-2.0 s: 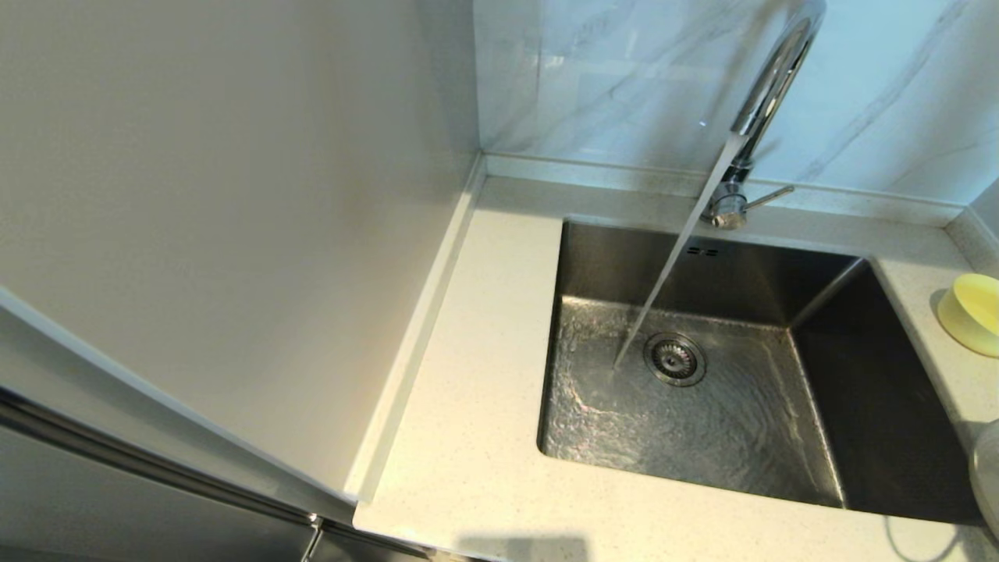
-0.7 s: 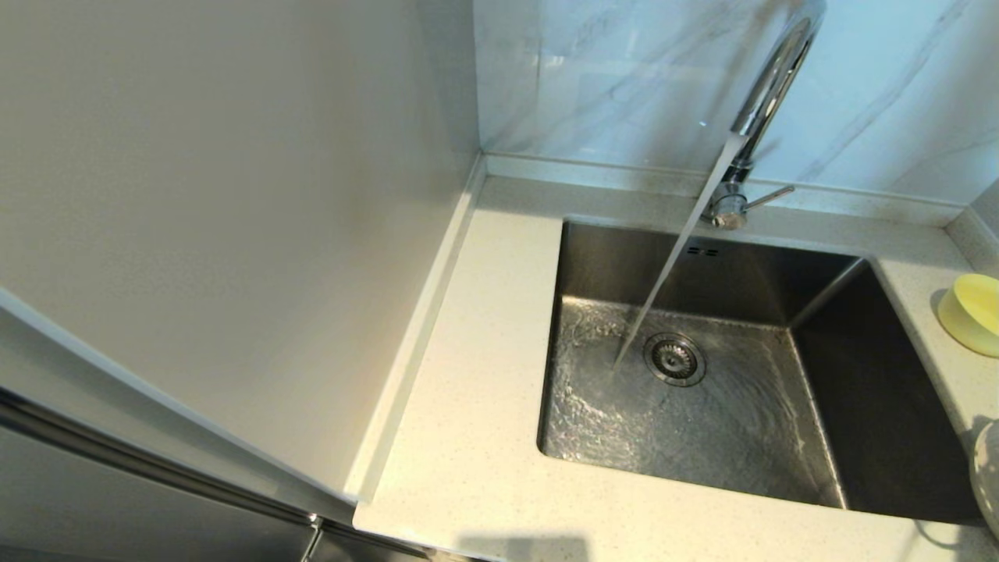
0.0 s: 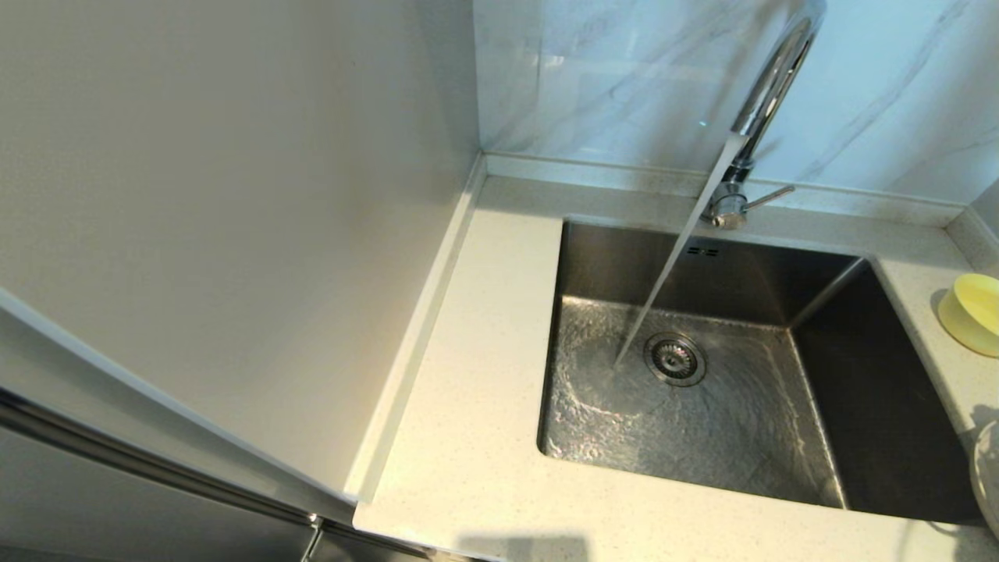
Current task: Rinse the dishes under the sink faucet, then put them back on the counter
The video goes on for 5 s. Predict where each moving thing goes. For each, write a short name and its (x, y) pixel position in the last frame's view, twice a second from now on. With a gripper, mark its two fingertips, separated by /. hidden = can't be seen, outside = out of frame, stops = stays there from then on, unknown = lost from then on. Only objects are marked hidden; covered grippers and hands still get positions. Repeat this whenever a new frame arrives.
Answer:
yellow plastic bowl: (977, 315) (977, 315) (977, 315) (977, 315) (977, 315) (977, 315) (980, 308) (984, 298) (968, 292) (957, 282) (955, 323)
robot's right gripper: outside outside outside (979, 343)/outside (941, 314)/outside (916, 330)/(992, 306) (939, 325)/(967, 317) (965, 314)/(967, 314) (931, 314)/(932, 313) (940, 323)/(942, 322) (930, 346)/(932, 345)

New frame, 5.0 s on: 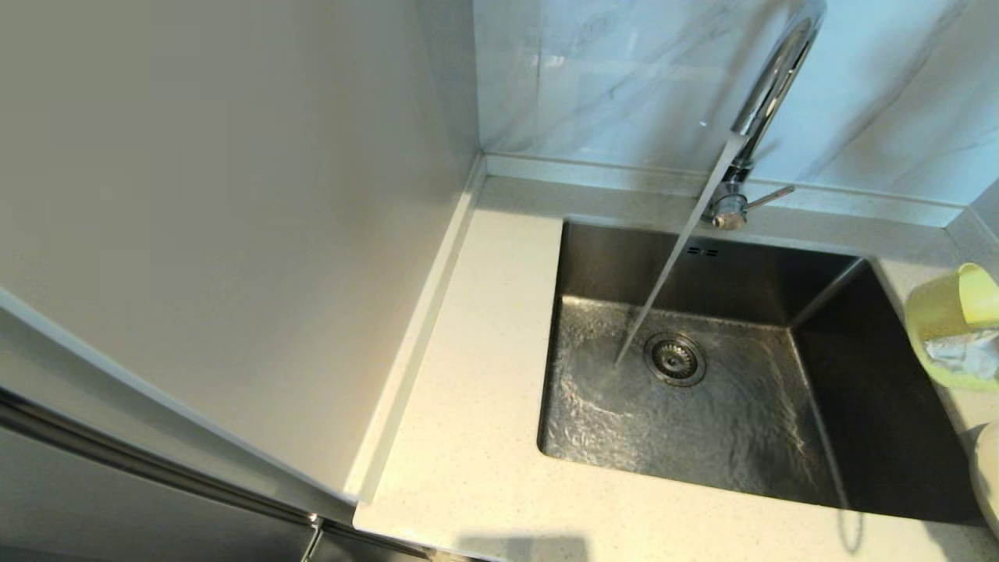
yellow plastic bowl: (955, 323) (851, 294) (753, 267) (702, 265) (681, 269) (674, 273) (675, 270) (677, 266) (695, 266) (722, 266) (749, 267)
robot's right gripper: (930, 346)/(932, 345) (836, 282)/(837, 282) (731, 253)/(732, 253) (681, 270)/(682, 270) (660, 276)/(661, 275) (642, 284)/(643, 283) (640, 278)/(642, 278) (647, 271)/(649, 271) (643, 274)/(645, 273) (641, 277)/(642, 276) (713, 261)/(715, 261)

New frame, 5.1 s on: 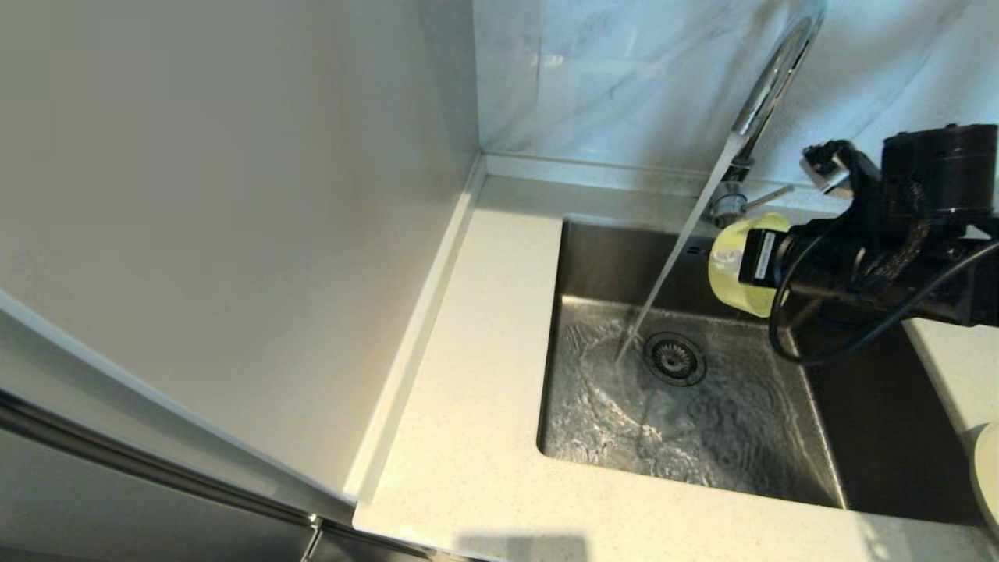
yellow plastic bowl: (752, 267) (798, 151) (852, 87) hidden (965, 33) (954, 163) (972, 361) (979, 302) (980, 297) (980, 305) (980, 313)
robot's right gripper: (720, 252)/(721, 252) (805, 80)/(804, 83) outside outside outside (973, 122)/(972, 124) (943, 329)/(944, 330) (947, 310)/(949, 309) (963, 322)/(964, 321) (969, 337)/(972, 335) (955, 328)/(994, 304)

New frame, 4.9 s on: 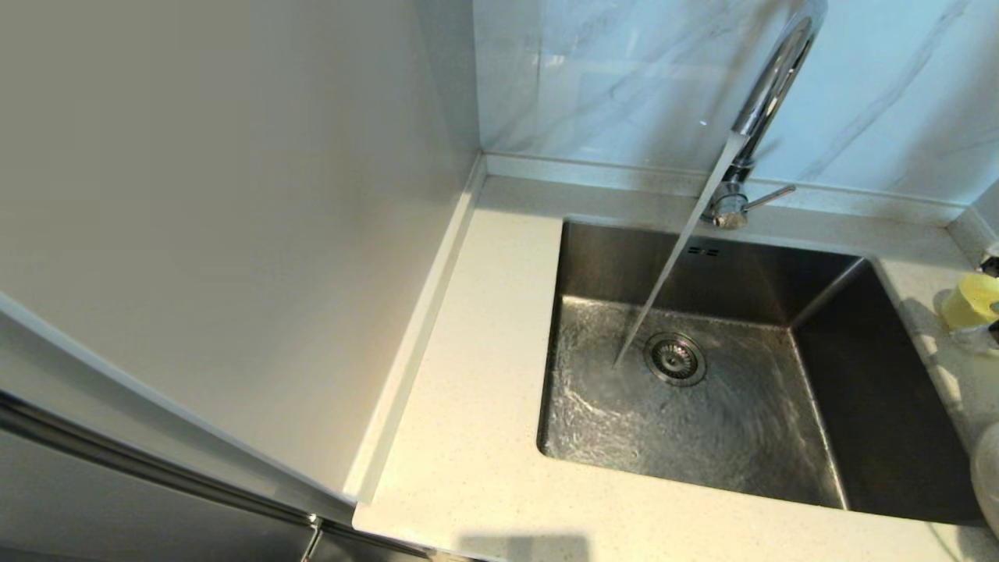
robot's right gripper: (955, 337)/(990, 314) (959, 276)/outside (935, 323)/outside (949, 312)/(951, 312) (846, 263)/(848, 263) (788, 213)/(789, 213) (778, 202)/(779, 202) (771, 182)/(772, 183) (807, 198)/(809, 198) (931, 275)/(934, 276) outside

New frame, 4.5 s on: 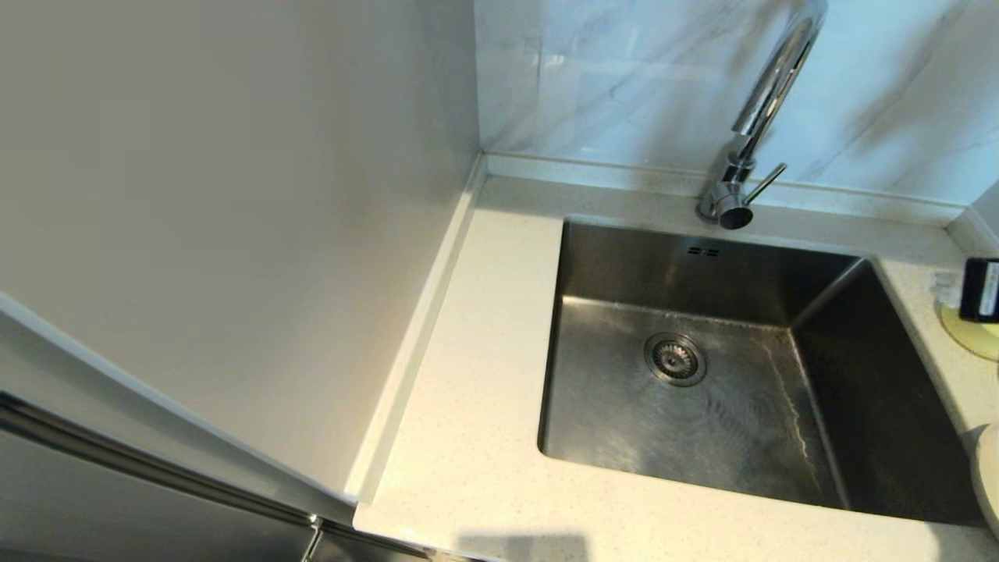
robot's right gripper: (941, 283)/(944, 283) outside outside outside outside stops

